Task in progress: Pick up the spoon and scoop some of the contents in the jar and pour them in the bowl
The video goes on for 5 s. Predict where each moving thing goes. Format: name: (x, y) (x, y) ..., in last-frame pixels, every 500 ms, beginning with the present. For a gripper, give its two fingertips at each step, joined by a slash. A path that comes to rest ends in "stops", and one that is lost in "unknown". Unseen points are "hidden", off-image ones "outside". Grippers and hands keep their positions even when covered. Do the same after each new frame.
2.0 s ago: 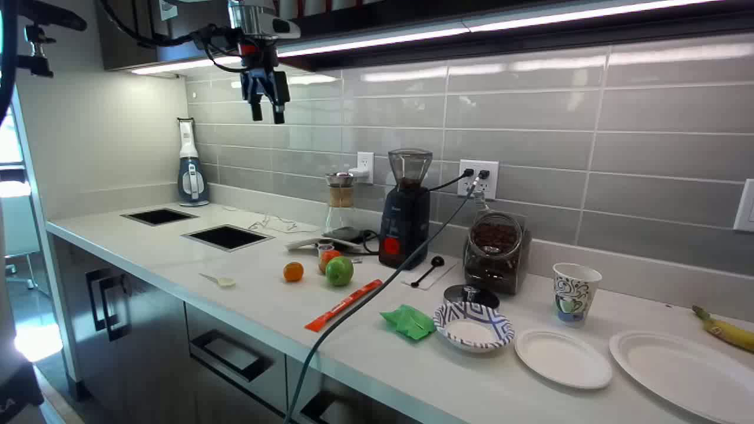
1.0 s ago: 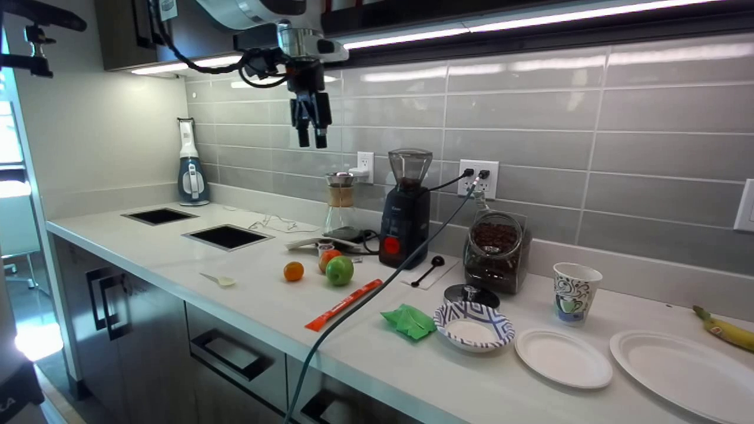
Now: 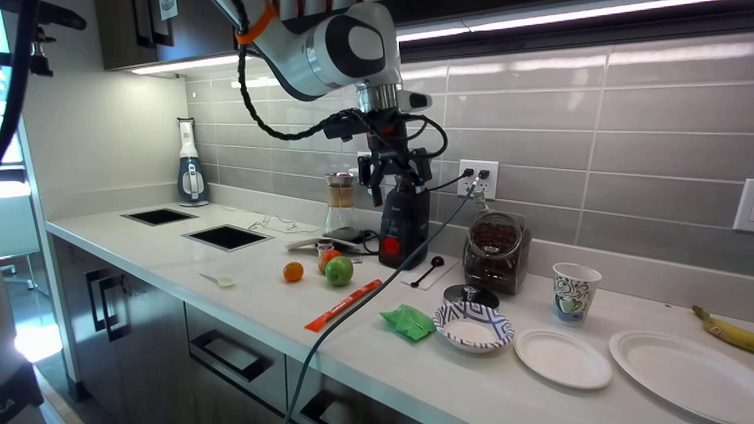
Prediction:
gripper: (417, 205)/(381, 206) (430, 213)/(392, 214) (449, 214)/(410, 215) (496, 227)/(453, 232) (507, 235)/(465, 242) (517, 233)/(478, 246) (513, 233)/(478, 252) (503, 241)/(472, 262) (503, 242)/(474, 264) (504, 241)/(478, 261) (506, 240)/(484, 260)

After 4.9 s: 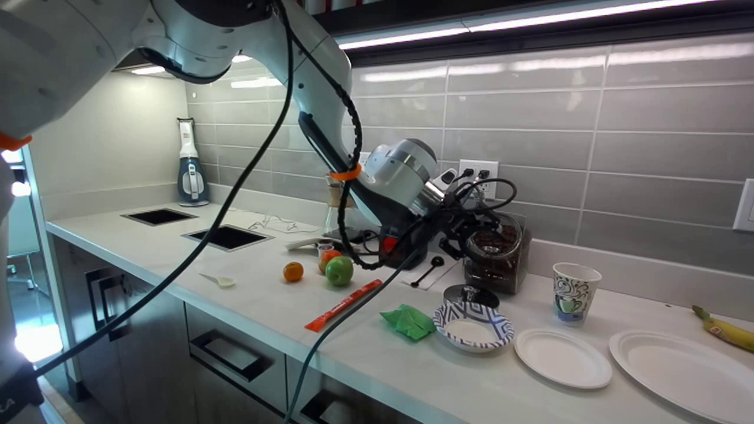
gripper: (506, 240)/(482, 261) (503, 246)/(489, 259) (501, 251)/(491, 261) (497, 258)/(496, 259) (500, 251)/(499, 253) (495, 242)/(494, 243) (491, 247)/(490, 248) (491, 251)/(489, 252) (490, 255)/(489, 255) (493, 254)/(492, 255) (497, 255)/(496, 256)

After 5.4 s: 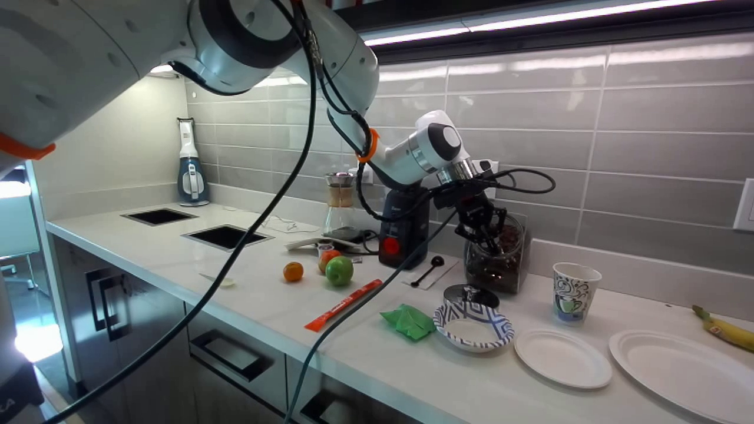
metal scoop spoon: (500, 254) (501, 253) (504, 253) (506, 252) (506, 250) (506, 248) (506, 245) (504, 243) (498, 239) (493, 237) (487, 240)
gripper: (498, 253)/(497, 253) (497, 250)/(496, 251) (502, 251)/(501, 252) (506, 251)/(505, 252) (509, 250)/(508, 250) (508, 249)/(507, 250) (509, 246)/(508, 248) (502, 246)/(501, 248) (494, 239)/(493, 241) (491, 237)/(490, 239) (484, 236)/(483, 238)

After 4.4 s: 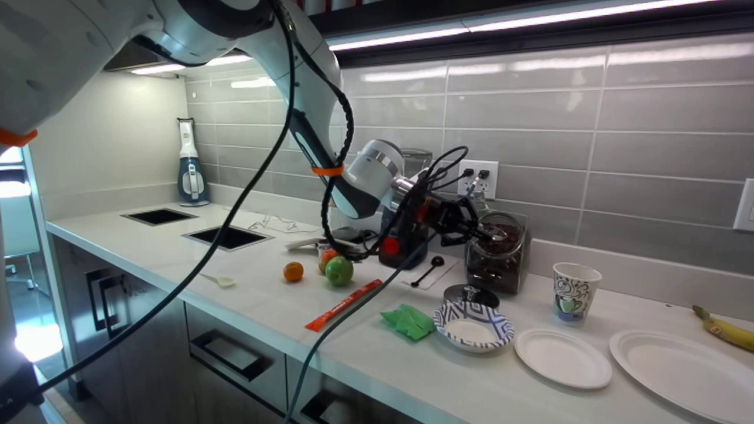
metal scoop spoon: (494, 237) (488, 239) (481, 244) (469, 255) (453, 268) (446, 279) (450, 286) (449, 289) (455, 293) (458, 298) (458, 299)
gripper: (492, 237)/(491, 238) (485, 236)/(485, 238) (474, 243)/(473, 245) (456, 254)/(456, 256) (431, 274)/(430, 276) (426, 282)/(425, 283) (432, 289)/(431, 290) (433, 291)/(431, 292) (440, 295)/(438, 296) (442, 301)/(440, 302) (442, 303)/(440, 303)

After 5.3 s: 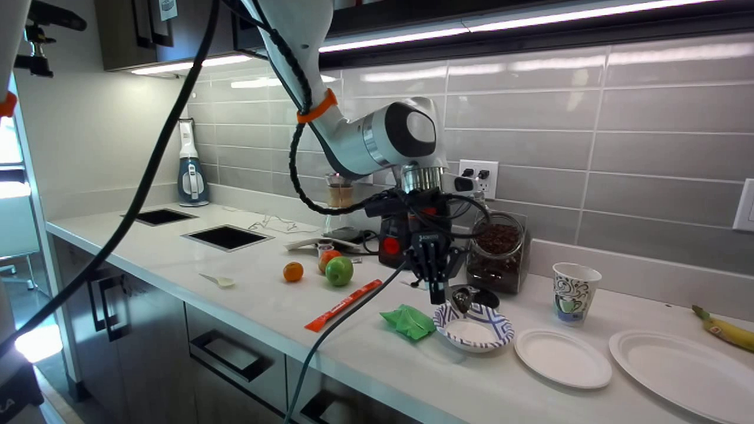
metal scoop spoon: (457, 299) (457, 299) (456, 298) (455, 297) (454, 293) (455, 289) (459, 287) (463, 286) (467, 286) (469, 271) (482, 249)
gripper: (441, 303)/(439, 303) (441, 306)/(439, 305) (442, 306)/(440, 305) (438, 304)/(437, 303) (434, 298)/(433, 297) (434, 295)/(433, 293) (438, 295)/(437, 294) (443, 294)/(442, 292) (443, 295)/(442, 293) (457, 282)/(455, 282) (473, 259)/(471, 259)

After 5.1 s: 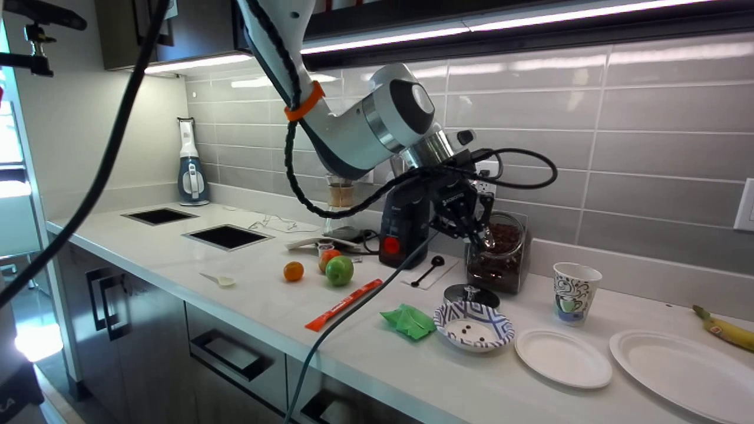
metal scoop spoon: (487, 244) (508, 232) (508, 233) (502, 236) (501, 240) (502, 243) (501, 245) (499, 246) (494, 250) stops
gripper: (482, 251)/(480, 251) (509, 228)/(508, 229) (509, 228)/(508, 229) (503, 228)/(501, 229) (505, 236)/(504, 237) (507, 242)/(506, 243) (505, 248)/(504, 249) (505, 248)/(505, 249) (505, 250)/(502, 256) (510, 236)/(495, 261) (512, 237)/(491, 268)

